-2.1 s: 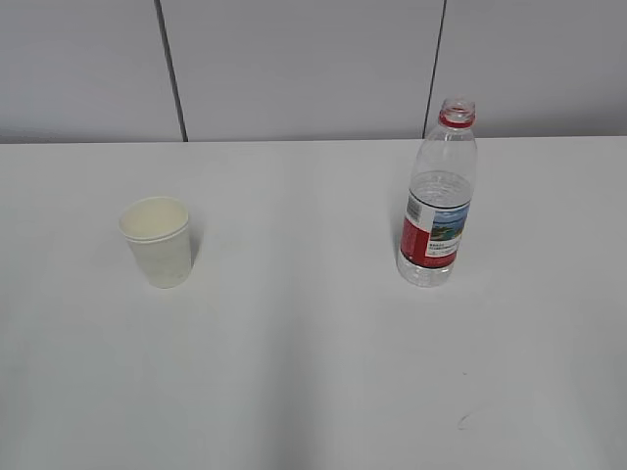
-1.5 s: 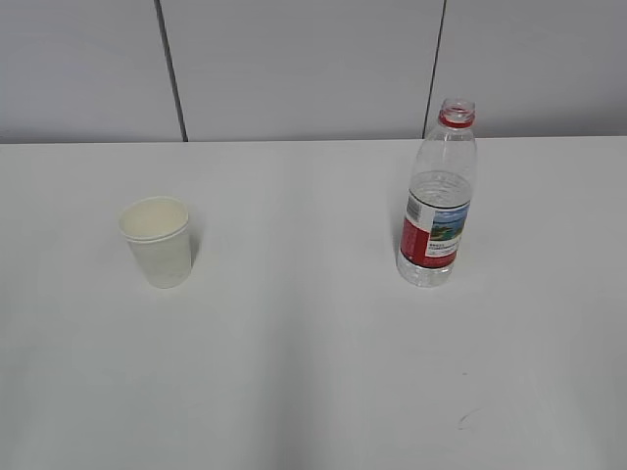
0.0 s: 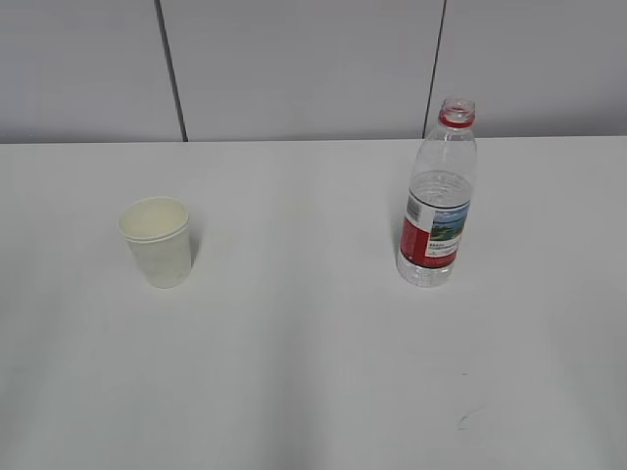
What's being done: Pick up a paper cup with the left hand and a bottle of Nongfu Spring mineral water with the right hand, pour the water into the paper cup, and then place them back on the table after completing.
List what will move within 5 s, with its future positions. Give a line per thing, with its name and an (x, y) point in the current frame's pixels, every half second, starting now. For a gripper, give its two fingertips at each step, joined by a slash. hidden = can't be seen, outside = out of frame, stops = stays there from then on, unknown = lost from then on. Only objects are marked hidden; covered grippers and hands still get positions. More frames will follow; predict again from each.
robot's left gripper: outside outside outside outside outside/(43, 243) (74, 303)/(111, 318) (66, 287)/(108, 301) (111, 263)/(156, 279) (148, 242)/(192, 251) (147, 225)/(191, 233) (149, 245)/(191, 253)

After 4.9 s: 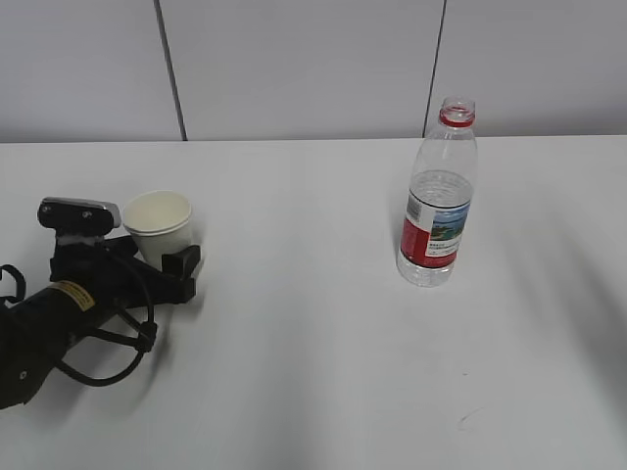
clear water bottle with red label: (438, 199) (438, 199) (438, 199) (438, 199) (438, 199) (438, 199) (438, 199) (438, 199) (438, 198) (427, 193) (423, 186)
robot's left gripper: (149, 244)/(191, 252) (154, 246)/(187, 252) (160, 247)/(190, 253) stops
robot's right gripper: outside outside (597, 136)/outside (510, 200)/(565, 182) (485, 218)/(533, 207) (486, 226)/(535, 216) (473, 223)/(523, 209) (448, 220)/(494, 206) (424, 234)/(466, 220) (399, 224)/(439, 211) (394, 221)/(431, 209)

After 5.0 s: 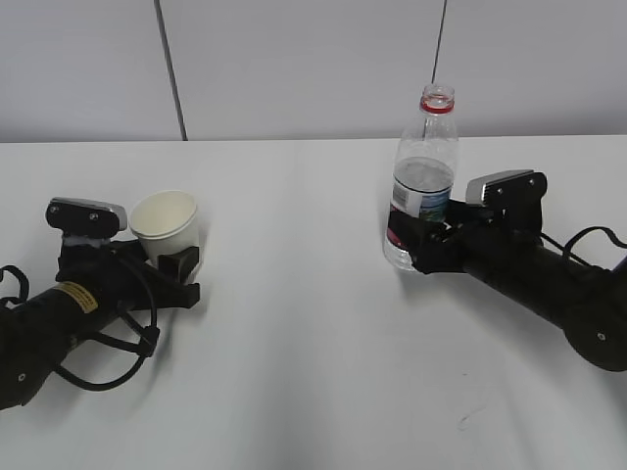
white paper cup: (168, 235) (168, 235) (168, 235) (193, 240) (224, 245) (282, 239) (320, 237) (321, 246) (322, 252) (323, 255) (324, 258)
clear water bottle with red label: (422, 185) (422, 185) (421, 184) (420, 182) (419, 180) (419, 183) (415, 188) (418, 186) (417, 181) (411, 178) (408, 172)
robot's left gripper: (163, 247)/(193, 254) (163, 247)/(193, 254) (163, 247)/(193, 254) (169, 248)/(198, 256) (217, 258)/(242, 272) (283, 249)/(305, 268) (316, 247)/(338, 268) (314, 254)/(336, 275) (314, 261)/(333, 280) (317, 264)/(335, 283) (319, 268)/(337, 288)
robot's right gripper: (394, 221)/(430, 209) (391, 227)/(432, 213) (383, 211)/(424, 196) (390, 203)/(418, 193) (390, 204)/(416, 191) (396, 206)/(421, 185) (401, 207)/(421, 178) (407, 202)/(424, 171) (410, 190)/(425, 157) (412, 184)/(422, 150) (417, 170)/(426, 136)

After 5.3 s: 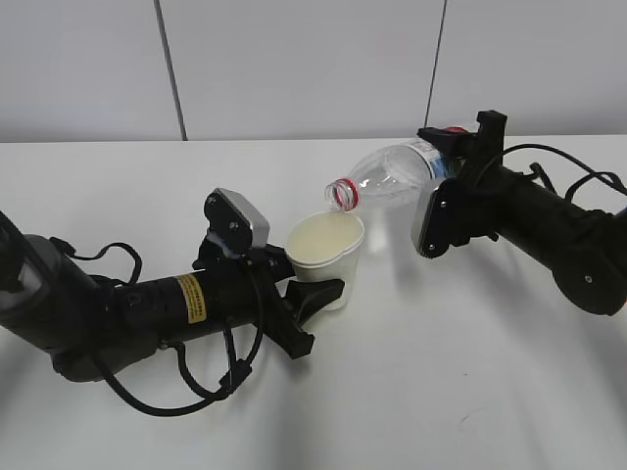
white paper cup: (325, 259) (325, 260) (326, 263) (326, 264) (326, 264) (326, 265) (326, 265) (324, 263) (315, 252) (305, 245) (295, 241)
clear water bottle with red label: (407, 169) (407, 169) (407, 168) (407, 169) (407, 169) (407, 168) (408, 167) (413, 164) (435, 154) (459, 147) (467, 160)
robot's left gripper: (319, 268)/(337, 288) (319, 269)/(337, 289) (319, 272)/(337, 292) (319, 272)/(337, 292) (319, 273)/(336, 293) (318, 273)/(336, 293) (318, 273)/(336, 293) (318, 273)/(336, 293) (309, 262)/(328, 279) (301, 256)/(321, 271) (289, 253)/(310, 266)
robot's right gripper: (418, 166)/(426, 133) (419, 163)/(425, 130) (419, 162)/(425, 129) (419, 162)/(425, 129) (419, 162)/(425, 129) (421, 161)/(427, 128) (421, 160)/(427, 127) (420, 163)/(430, 129) (423, 159)/(447, 129) (429, 160)/(461, 145) (432, 182)/(463, 174)

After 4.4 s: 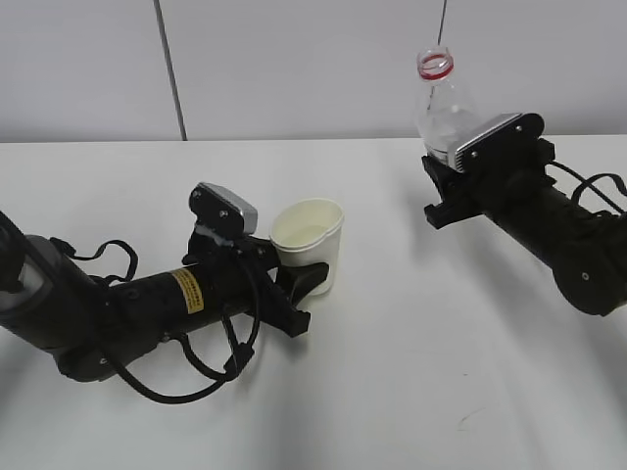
white paper cup: (308, 246) (297, 242) (282, 236) (254, 225) (223, 214) (204, 212) (190, 212) stops
clear water bottle with red label: (458, 144) (465, 158) (467, 170) (464, 174) (462, 174) (461, 174) (460, 174) (460, 174) (460, 174) (456, 173) (452, 172)
robot's left gripper: (302, 256)/(322, 271) (292, 253)/(313, 266) (279, 248)/(300, 259) (250, 236)/(272, 245) (219, 226)/(241, 234) (188, 223)/(210, 230) (187, 224)/(210, 231) (183, 224)/(214, 233) (167, 217)/(208, 226) (162, 225)/(203, 236) (164, 226)/(204, 237)
robot's right gripper: (430, 160)/(461, 142) (431, 178)/(463, 169) (433, 183)/(464, 178) (425, 193)/(455, 188) (425, 194)/(455, 188) (424, 194)/(454, 188) (424, 194)/(454, 188) (424, 194)/(454, 188) (424, 194)/(454, 188) (423, 193)/(453, 185) (418, 195)/(448, 187)

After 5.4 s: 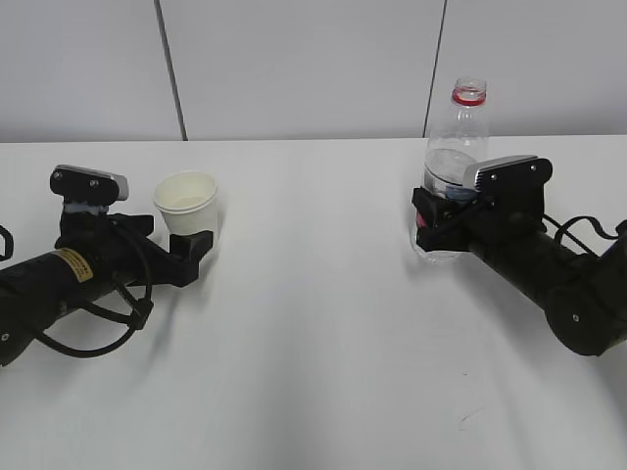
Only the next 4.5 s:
robot's left gripper: (165, 226)/(205, 237) (165, 225)/(205, 236) (165, 225)/(205, 236) (165, 226)/(205, 236) (168, 221)/(207, 232) (151, 208)/(193, 221) (108, 220)/(156, 228) (22, 272)/(83, 270) outside/(7, 325) outside/(5, 320)
robot's right gripper: (418, 196)/(447, 188) (417, 201)/(446, 193) (406, 210)/(450, 196) (425, 207)/(472, 193) (444, 208)/(493, 193) (455, 205)/(504, 191) (480, 219)/(532, 206) (546, 263)/(607, 257) outside outside

